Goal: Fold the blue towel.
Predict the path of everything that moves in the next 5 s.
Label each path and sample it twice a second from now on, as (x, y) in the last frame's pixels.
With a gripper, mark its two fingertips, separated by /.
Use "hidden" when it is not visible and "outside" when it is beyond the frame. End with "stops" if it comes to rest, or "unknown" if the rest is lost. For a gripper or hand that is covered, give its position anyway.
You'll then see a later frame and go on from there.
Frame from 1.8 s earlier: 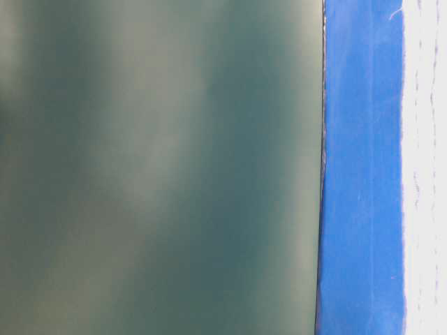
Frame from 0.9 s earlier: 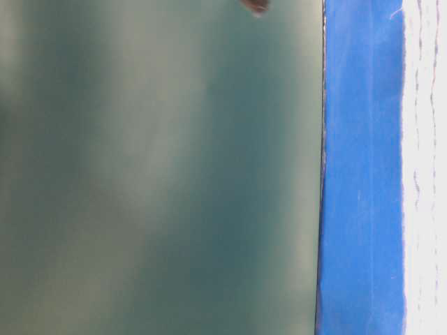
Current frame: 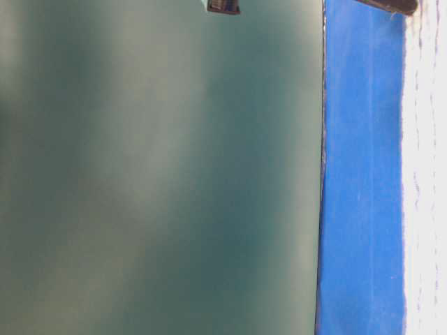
blue-striped white towel: (426, 167) (424, 167) (422, 166) (427, 155) (433, 140) (440, 126) hidden hidden hidden hidden hidden
right gripper: (411, 13)/(416, 7) (398, 20)/(404, 13) (386, 26)/(392, 20) outside outside outside outside outside outside outside outside

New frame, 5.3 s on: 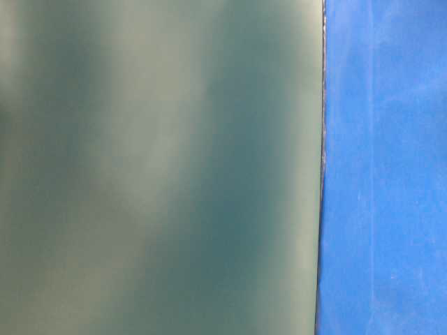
blue-striped white towel: hidden hidden hidden (367, 167) (357, 179) (353, 168) (365, 112) (376, 56) (377, 76) (394, 121) (391, 136)
left gripper: outside outside outside outside outside (292, 280)/(302, 284) (311, 165)/(323, 167) (330, 50)/(344, 50) (427, 12)/(441, 19) (446, 168)/(446, 182) (446, 171)/(446, 223)
right gripper: outside outside outside outside outside (245, 56)/(250, 50) (246, 63)/(251, 58) (247, 70)/(252, 65) (275, 117)/(280, 112) (281, 152)/(286, 147) (283, 154)/(288, 148)

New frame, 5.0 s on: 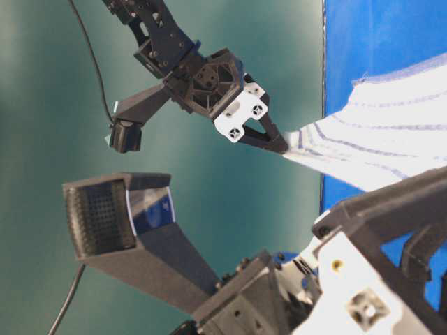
blue-striped white towel: (391, 136) (396, 138) (401, 140) (404, 142) (404, 142) (404, 142) (404, 142) (402, 143) (398, 147) (394, 151) (388, 154)
left gripper: (446, 171)/(446, 223) (331, 227)/(335, 262) (215, 283)/(223, 300) (169, 298)/(179, 304) (223, 255)/(232, 260) (277, 211)/(284, 216) (332, 182)/(337, 188) (361, 173)/(366, 179) (351, 178)/(356, 183) (341, 183)/(347, 188) (327, 189)/(333, 194)
right gripper: (283, 154)/(288, 148) (243, 111)/(250, 105) (204, 69)/(212, 62) (198, 50)/(207, 44) (241, 66)/(248, 60) (284, 81)/(290, 76) (334, 92)/(340, 87) (362, 99)/(368, 93) (351, 103)/(356, 97) (339, 107)/(345, 101) (327, 110)/(332, 104)

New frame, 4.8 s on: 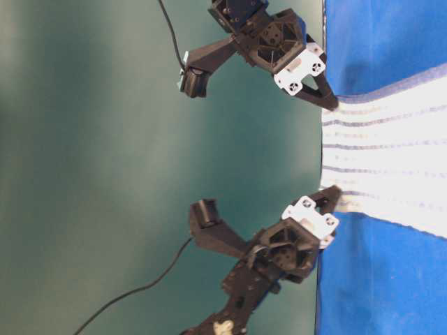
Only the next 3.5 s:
blue-striped white towel: (391, 154) (383, 155) (388, 152) (403, 145) (412, 147) (420, 149) (425, 150) (425, 150)
left gripper: (335, 186)/(341, 191) (315, 193)/(321, 198) (334, 198)/(342, 203) (388, 218)/(398, 226) (411, 229)/(417, 246) (433, 241)/(435, 267) (385, 267)/(388, 290) (263, 304)/(272, 313)
right gripper: (332, 110)/(338, 104) (318, 110)/(324, 103) (348, 92)/(355, 85) (386, 69)/(394, 57) (409, 68)/(414, 53) (432, 67)/(434, 48) (393, 54)/(397, 33) (288, 29)/(299, 7)

